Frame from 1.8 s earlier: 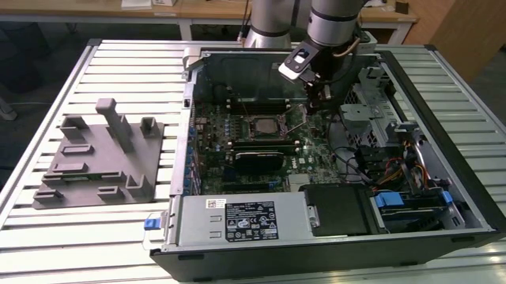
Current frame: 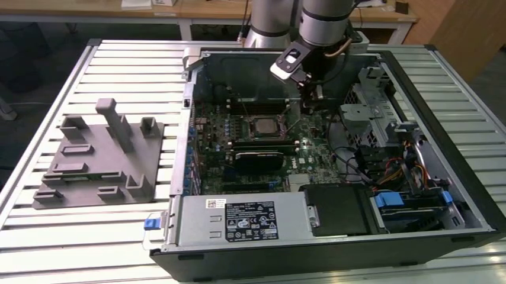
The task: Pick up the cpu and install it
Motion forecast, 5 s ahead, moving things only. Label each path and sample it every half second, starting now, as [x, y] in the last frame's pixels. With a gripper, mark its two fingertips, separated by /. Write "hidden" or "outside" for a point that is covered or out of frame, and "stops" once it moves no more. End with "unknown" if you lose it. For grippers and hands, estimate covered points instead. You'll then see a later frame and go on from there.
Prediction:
gripper: [303, 116]/[303, 115] [302, 116]/[302, 115] [301, 116]/[301, 115] [301, 116]/[301, 116] [299, 116]/[299, 116] [298, 116]/[298, 116] [297, 116]/[297, 116] [296, 116]/[296, 116] [295, 116]/[295, 116] stops

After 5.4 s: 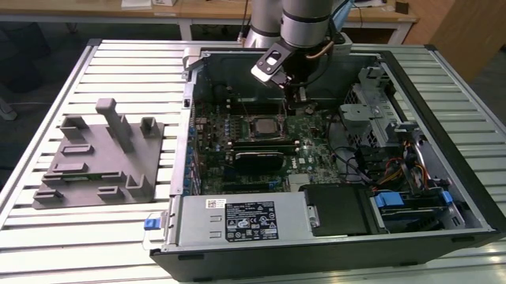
metal CPU socket lever: [285, 121] [283, 121] [281, 121] [279, 121] [277, 121] [277, 121] [276, 122] [274, 124] [273, 125] stops
gripper: [289, 118]/[289, 118] [286, 118]/[286, 118] [281, 118]/[281, 118] [276, 119]/[276, 118] [273, 119]/[273, 119] [272, 120]/[272, 119] [270, 121]/[270, 121] [265, 122]/[265, 121] [262, 122]/[262, 122] [260, 124]/[260, 123] [259, 125]/[259, 125]

